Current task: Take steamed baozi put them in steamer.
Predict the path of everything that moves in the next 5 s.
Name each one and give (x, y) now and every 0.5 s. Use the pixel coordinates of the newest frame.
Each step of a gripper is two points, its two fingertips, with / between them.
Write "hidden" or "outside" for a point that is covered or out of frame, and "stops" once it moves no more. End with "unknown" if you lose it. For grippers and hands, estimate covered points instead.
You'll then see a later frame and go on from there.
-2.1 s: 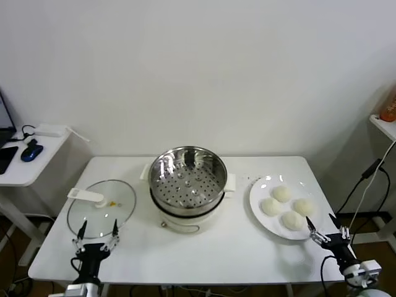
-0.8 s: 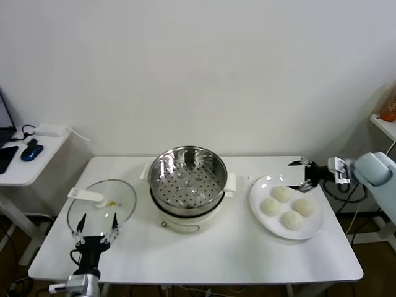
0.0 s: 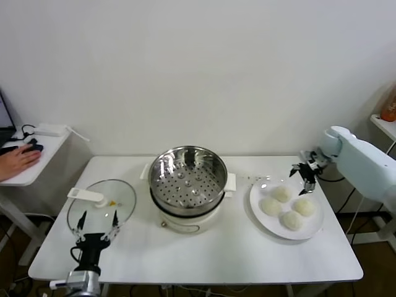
white baozi: (282, 194) (282, 194) (282, 194) (282, 194) (281, 192) (279, 186) (269, 167) (237, 162) (205, 156) (190, 158) (187, 164)
robot's left gripper: (86, 209)/(115, 208) (85, 210)/(114, 208) (85, 211)/(114, 210) (84, 211)/(114, 210) (85, 212)/(114, 210) (83, 212)/(112, 211) (80, 213)/(110, 211) (79, 212)/(110, 210) (79, 208)/(110, 206) (77, 204)/(108, 203) (77, 205)/(108, 203)
robot's right gripper: (290, 177)/(298, 196) (283, 183)/(290, 202) (279, 182)/(286, 200) (279, 184)/(285, 201) (279, 185)/(284, 200) (277, 176)/(282, 191) (260, 149)/(269, 164) (220, 140)/(237, 150) (186, 150)/(206, 153) (176, 159)/(195, 160) (177, 163)/(196, 164)

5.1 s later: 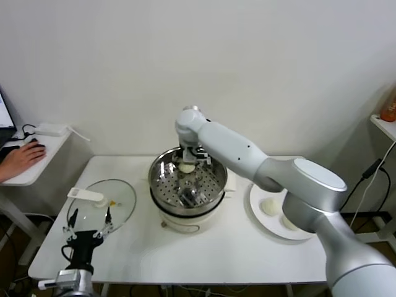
white baozi: (270, 207) (270, 207) (270, 207) (270, 207) (270, 207) (270, 207) (270, 207) (270, 207) (270, 206) (269, 203) (264, 187)
robot's right gripper: (177, 163)/(196, 165) (175, 164)/(197, 166) (180, 154)/(202, 158) (221, 145)/(239, 161) (263, 163)/(272, 183) (269, 181)/(274, 201) (268, 191)/(273, 210) (268, 195)/(274, 213) (268, 197)/(273, 214) (266, 196)/(271, 211) (262, 177)/(267, 193)

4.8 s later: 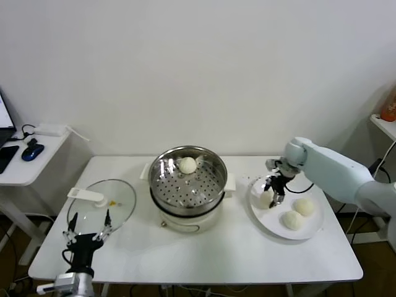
white baozi: (269, 199) (256, 170) (216, 154) (182, 167) (171, 180) stops
robot's right gripper: (265, 188)/(270, 204) (250, 158)/(255, 174) (209, 143)/(214, 159) (175, 162)/(179, 178) (168, 172)/(172, 188) (167, 172)/(171, 188) (169, 171)/(173, 189) (173, 167)/(178, 186) (210, 150)/(219, 170) (272, 166)/(285, 188) (293, 195)/(307, 217)

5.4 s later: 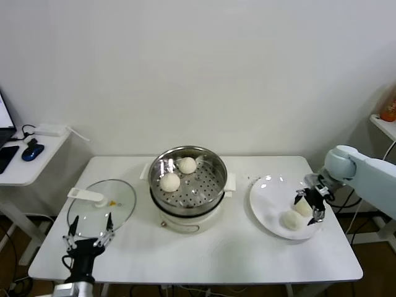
white baozi: (293, 220) (293, 220) (293, 220) (293, 220) (291, 217) (282, 196) (247, 168) (209, 168) (189, 187) (188, 196) (186, 197)
robot's right gripper: (296, 203)/(308, 224) (290, 209)/(301, 229) (289, 209)/(299, 229) (289, 210)/(298, 228) (287, 209)/(295, 225) (275, 186)/(287, 202) (235, 157)/(254, 168) (195, 164)/(216, 167) (178, 185)/(199, 185) (177, 192)/(197, 192) (176, 197)/(197, 196)

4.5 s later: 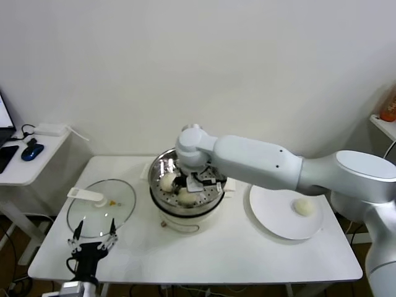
white baozi: (303, 207) (303, 207) (303, 207) (303, 207) (303, 207) (303, 207) (303, 207) (303, 207) (303, 206) (303, 206) (300, 198)
robot's left gripper: (82, 218)/(113, 215) (83, 217)/(113, 215) (83, 218)/(113, 216) (84, 217)/(114, 214) (87, 212)/(117, 210) (88, 209)/(118, 208) (87, 211)/(117, 209) stops
robot's right gripper: (177, 193)/(197, 192) (175, 197)/(197, 196) (175, 192)/(199, 192) (193, 168)/(217, 176) (243, 145)/(256, 166) (289, 164)/(297, 185) (305, 187)/(314, 207) (306, 194)/(313, 214) (302, 196)/(309, 216) (301, 198)/(307, 214) (301, 193)/(306, 209)

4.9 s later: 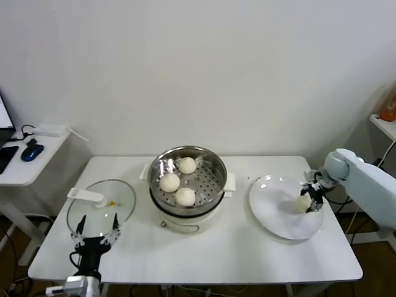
white baozi: (304, 204) (289, 181) (252, 155) (230, 165) (207, 174) (206, 178) stops
robot's left gripper: (85, 212)/(115, 210) (86, 210)/(116, 207) (91, 205)/(121, 203) (89, 203)/(120, 201) (87, 205)/(118, 202) stops
robot's right gripper: (302, 195)/(307, 212) (288, 175)/(291, 191) (252, 148)/(255, 164) (214, 149)/(216, 166) (203, 165)/(205, 182) (206, 172)/(208, 188) (208, 172)/(210, 188) (204, 168)/(207, 188) (214, 151)/(216, 172) (232, 132)/(227, 154) (248, 131)/(232, 149)

